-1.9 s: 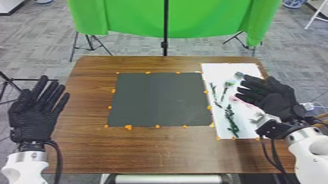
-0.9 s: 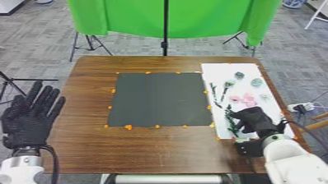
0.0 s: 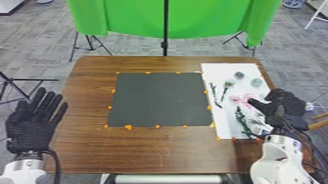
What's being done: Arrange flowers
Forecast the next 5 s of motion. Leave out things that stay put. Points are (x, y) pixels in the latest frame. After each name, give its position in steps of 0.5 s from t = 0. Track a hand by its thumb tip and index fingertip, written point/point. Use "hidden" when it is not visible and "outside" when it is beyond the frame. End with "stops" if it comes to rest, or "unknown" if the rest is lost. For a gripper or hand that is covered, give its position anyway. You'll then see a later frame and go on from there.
leafy green sprig: (243, 122) (243, 122) (243, 122) (234, 113) (198, 106) (155, 104) (147, 105) (142, 106) (140, 107) (134, 110) (133, 112)
left robot hand: (23, 102)/(42, 89) (23, 102)/(42, 89) (25, 100)/(43, 87) (9, 100)/(29, 87) (8, 100)/(28, 87) (19, 100)/(39, 87) (26, 97)/(44, 86) (32, 96)/(50, 85) (39, 97)/(56, 86) (43, 97)/(59, 86) (42, 98)/(58, 88)
right robot hand: (249, 101)/(265, 99) (238, 119)/(256, 110) (239, 120)/(245, 110) (230, 111)/(235, 105) (197, 102)/(202, 97) (157, 96)/(160, 90) (144, 94)/(151, 93) (136, 97)/(144, 96) (134, 103)/(140, 100) (127, 110)/(134, 106) (125, 113)/(133, 108)

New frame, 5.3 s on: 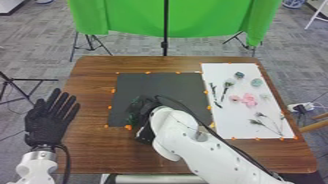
thin branched sprig with tufts: (268, 123) (268, 123) (268, 123) (265, 121) (251, 111) (237, 100) (191, 99) (164, 106) (159, 110) stops
left robot hand: (40, 100)/(57, 89) (36, 101)/(54, 90) (32, 102)/(50, 91) (29, 104)/(47, 92) (30, 106)/(48, 94) (31, 107)/(49, 95) (40, 106)/(57, 94) (50, 100)/(67, 90) (54, 96)/(71, 87) (55, 96)/(71, 87) (51, 97)/(68, 88)
right robot hand: (127, 110)/(135, 106) (178, 114)/(187, 109) (230, 118)/(239, 113) (269, 119)/(277, 115) (255, 110)/(262, 110) (241, 101)/(247, 106) (192, 100)/(199, 105) (164, 105)/(169, 110) (158, 109)/(162, 114) (155, 112)/(161, 117) (155, 112)/(161, 116)

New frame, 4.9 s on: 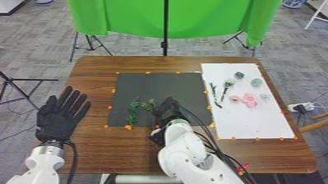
dark green leafy stem: (215, 96) (215, 96) (215, 96) (215, 96) (215, 96) (215, 96) (215, 96) (213, 96) (211, 96) (210, 98) (208, 98)
slender dark stem: (225, 92) (225, 92) (225, 92) (225, 92) (225, 92) (225, 92) (225, 92) hidden hidden (218, 91) (213, 86)
left robot hand: (53, 97)/(69, 87) (46, 100)/(63, 90) (45, 102)/(61, 91) (45, 102)/(62, 92) (44, 104)/(61, 94) (41, 106)/(58, 95) (40, 107)/(56, 96) (41, 107)/(58, 96) (44, 107)/(60, 96) (45, 107)/(62, 96) (46, 109)/(62, 98)
right robot hand: (154, 112)/(160, 117) (158, 108)/(163, 114) (158, 110)/(167, 114) (151, 119)/(159, 121) (153, 111)/(162, 116) (193, 93)/(205, 93) (213, 92)/(225, 89) (213, 94)/(222, 90) (215, 92)/(218, 87) (214, 92)/(219, 91) (211, 87)/(217, 88)

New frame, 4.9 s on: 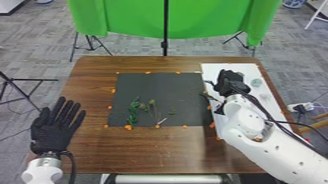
dark green leafy stem: (211, 98) (198, 99) (183, 113) (180, 116) (180, 116) (180, 116) (178, 114) stops
slender dark stem: (216, 86) (200, 86) (186, 101) (188, 106) (189, 107) (190, 107) (189, 110) (189, 112) (188, 112) stops
right robot hand: (214, 88)/(220, 88) (200, 85)/(205, 88) (184, 98)/(190, 102) (192, 99)/(195, 106) (191, 104)/(196, 111) (188, 111)/(194, 117) (184, 114)/(189, 119) (180, 117)/(185, 121) (181, 113)/(184, 123) (192, 103)/(196, 108) (220, 97)/(222, 88)

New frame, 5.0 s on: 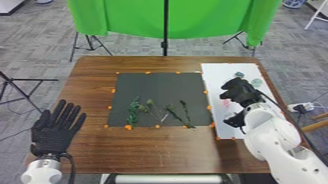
small pink flower: (226, 102) (224, 104) (214, 105) (162, 104) (121, 104) (121, 107) (123, 108) stops
left robot hand: (47, 111)/(63, 101) (47, 111)/(63, 101) (48, 111)/(64, 101) (52, 109)/(68, 99) (55, 107)/(71, 98) (56, 107)/(71, 97) (55, 106)/(71, 97) (51, 108)/(67, 99) (46, 112)/(62, 101) stops
right robot hand: (220, 97)/(222, 88) (225, 107)/(225, 98) (211, 106)/(214, 101) (162, 104)/(161, 99) (122, 103)/(120, 97) (122, 106)/(120, 99) (125, 105)/(124, 96) (165, 91)/(167, 81) (227, 87)/(231, 76) (245, 100)/(248, 91) (231, 93)/(232, 88)

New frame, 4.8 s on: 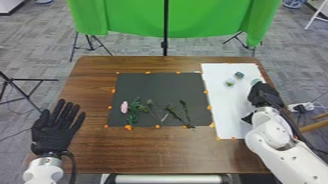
large pink flower: hidden hidden (158, 79) (133, 91) (131, 98) stops
small pale green flower: hidden hidden (264, 97) (264, 97) (264, 97) (264, 97) hidden (264, 97) (261, 98) (234, 93) (187, 80)
right robot hand: (250, 100)/(251, 95) (203, 83)/(204, 77) (155, 79)/(153, 72) (132, 92)/(129, 84) (134, 94)/(132, 83) (160, 85)/(160, 70) (248, 88)/(252, 74) (264, 98)/(268, 90) (263, 100)/(265, 95) (236, 94)/(238, 88) (191, 83)/(190, 76)

